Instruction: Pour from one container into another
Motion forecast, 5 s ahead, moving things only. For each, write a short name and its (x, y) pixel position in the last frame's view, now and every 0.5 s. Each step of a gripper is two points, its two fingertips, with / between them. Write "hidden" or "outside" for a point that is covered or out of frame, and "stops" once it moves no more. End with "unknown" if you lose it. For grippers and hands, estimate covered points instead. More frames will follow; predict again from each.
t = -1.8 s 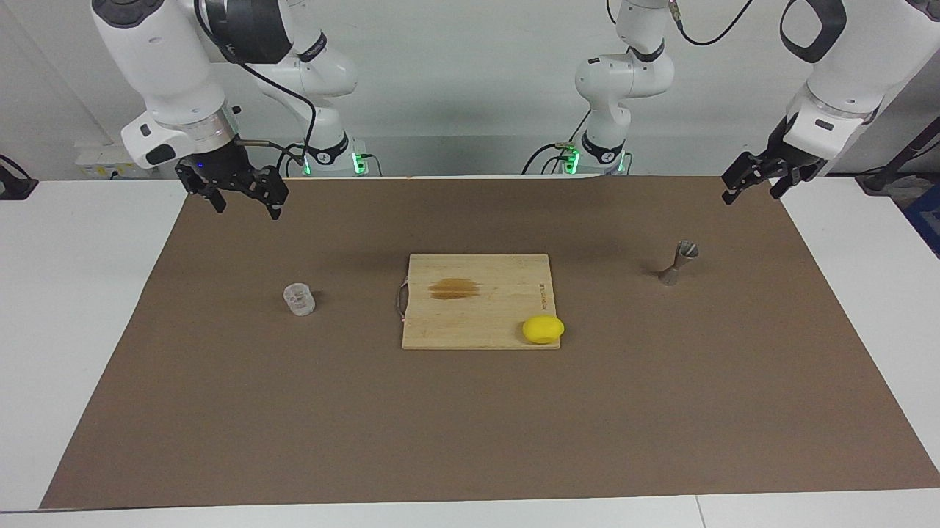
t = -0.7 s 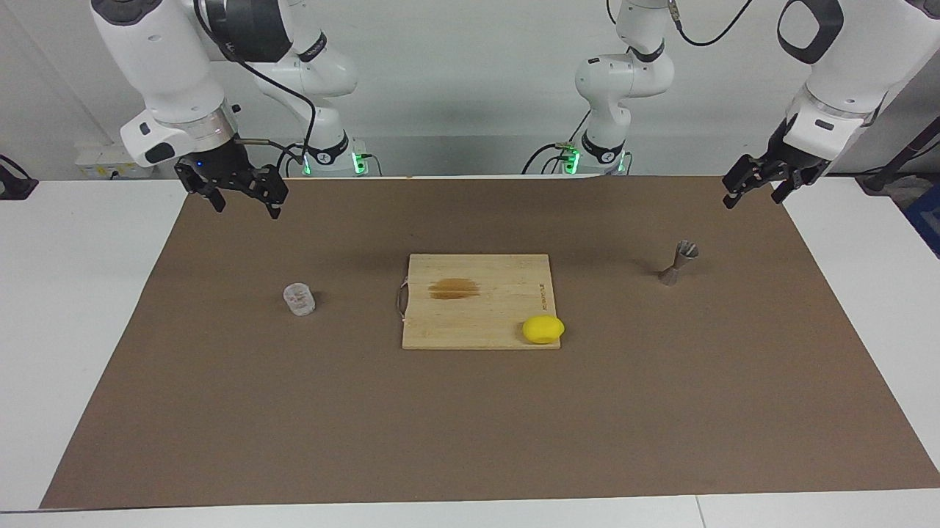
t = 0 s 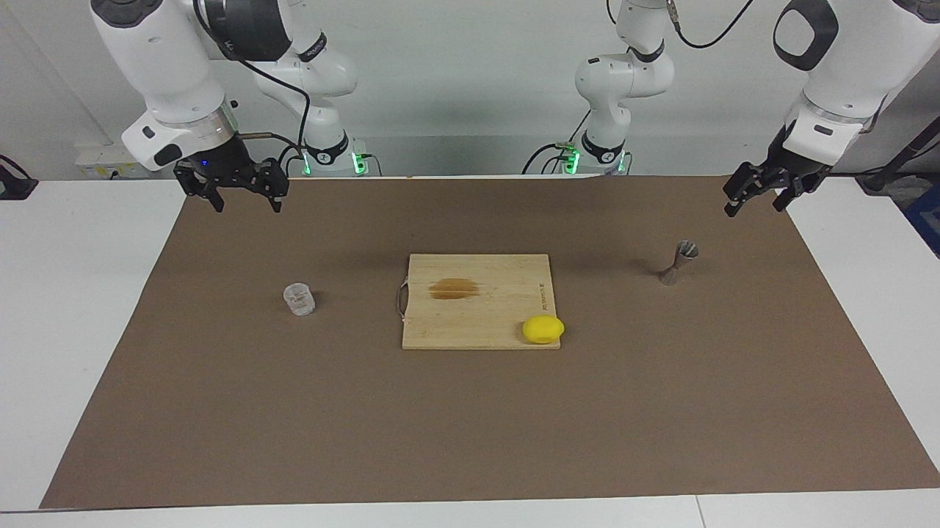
robot's left gripper: (733, 212)/(778, 207) (731, 214)/(774, 207) (709, 222)/(751, 216) (707, 208)/(748, 208) (732, 208)/(766, 221) (738, 218)/(760, 244) (738, 235)/(751, 269) (721, 229)/(731, 268) (700, 230)/(713, 265) (687, 234)/(700, 269) (686, 234)/(699, 269)

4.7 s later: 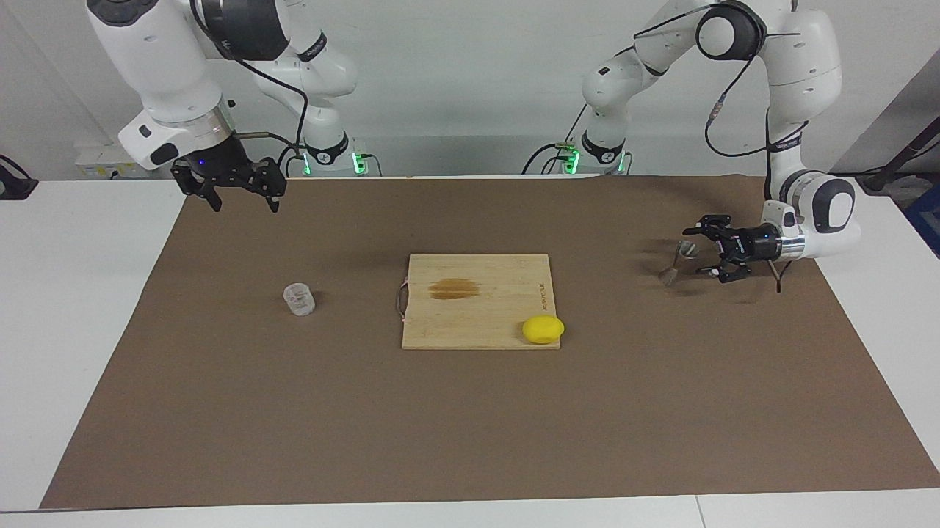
metal jigger: (679, 263) (679, 263) (679, 263) (677, 265) (669, 269) (637, 273) (589, 272) (543, 272) (481, 273) (455, 275) (457, 276)
robot's left gripper: (686, 234)/(699, 270) (684, 235)/(696, 269) (680, 242)/(689, 266) (680, 245)/(687, 264) (669, 249)/(676, 268) (622, 249)/(625, 269) (586, 251)/(589, 272) (540, 246)/(544, 267) (473, 253)/(479, 274) (446, 254)/(452, 272) (449, 255)/(457, 276)
robot's right gripper: (220, 207)/(273, 208) (220, 207)/(273, 208) (220, 207)/(273, 208) (220, 207)/(273, 208) (220, 207)/(273, 208) (220, 207)/(273, 208) (220, 207)/(273, 208) (219, 206)/(272, 209) (225, 201)/(264, 222) (234, 230)/(248, 262) (253, 268)/(252, 303)

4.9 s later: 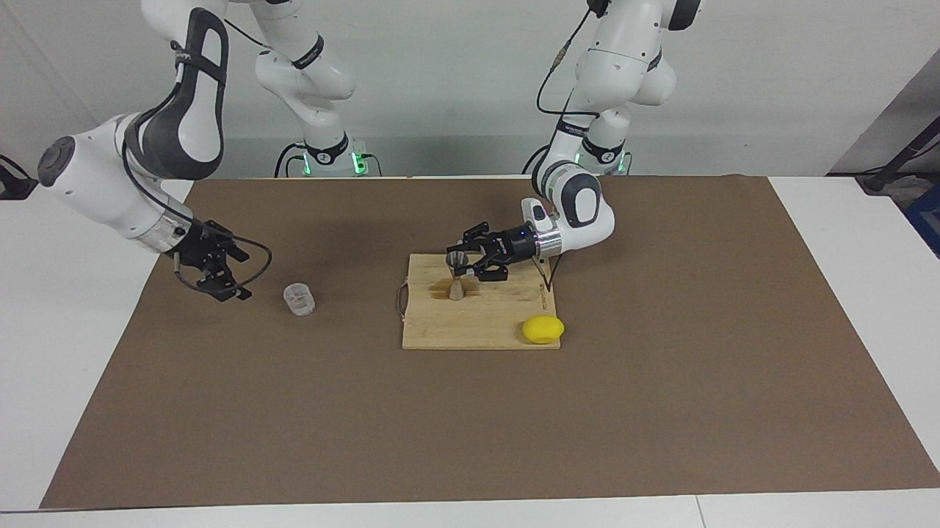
small clear cup: (300, 299) (300, 299) (300, 299) (300, 299) (300, 299) (316, 293) (356, 287) (401, 283) (428, 277) (437, 268) (435, 267)
robot's left gripper: (449, 255)/(456, 274) (454, 243)/(467, 276) (492, 235)/(504, 268) (566, 230)/(575, 263) (646, 225)/(653, 259) (710, 222)/(718, 259) (752, 211)/(774, 250) (760, 207)/(797, 238) (762, 191)/(807, 207) (749, 195)/(791, 201) (726, 197)/(769, 204)
robot's right gripper: (245, 259)/(247, 294) (272, 277)/(266, 312) (287, 282)/(278, 317) (300, 285)/(290, 318) (307, 286)/(298, 316) (312, 291)/(307, 310) (361, 282)/(356, 301) (402, 282)/(397, 302) (426, 280)/(422, 299) (433, 268)/(433, 286) (428, 263)/(431, 280)

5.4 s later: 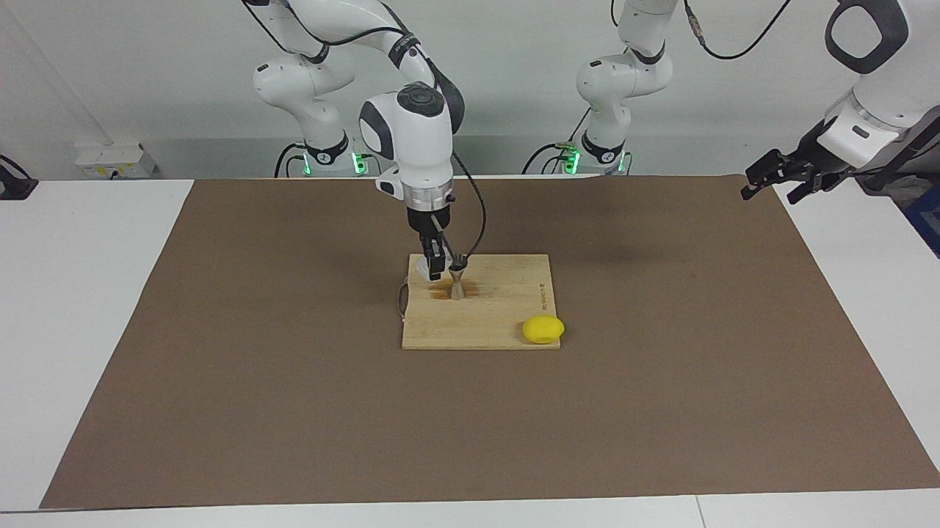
small clear cup: (433, 265) (436, 263) (435, 261) (434, 260) (433, 260) (424, 262) (381, 280) (351, 289) (308, 301) stops
robot's right gripper: (429, 262)/(434, 278) (432, 260)/(439, 274) (429, 259)/(438, 273) (427, 258)/(436, 272) (429, 258)/(432, 275) (426, 262)/(424, 281) (384, 279)/(380, 299) (338, 288)/(334, 308) (314, 296)/(311, 315) (315, 298)/(311, 319) (313, 289)/(305, 324)

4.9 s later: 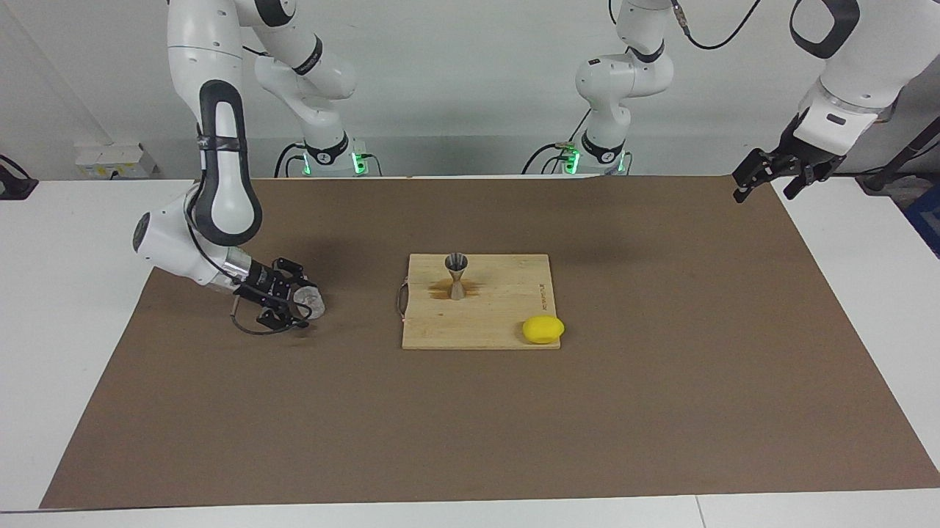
robot's left gripper: (742, 198)/(788, 194) (742, 198)/(788, 194) (742, 198)/(788, 194) (742, 198)/(788, 194) (742, 198)/(788, 194) (742, 198)/(788, 194) (742, 198)/(788, 194) (740, 199)/(786, 195) (724, 203)/(771, 199) stops
robot's right gripper: (314, 290)/(307, 324) (302, 282)/(297, 316) (272, 273)/(285, 300) (282, 264)/(316, 278) (254, 238)/(299, 246) (226, 215)/(275, 223) (224, 208)/(276, 213) stops

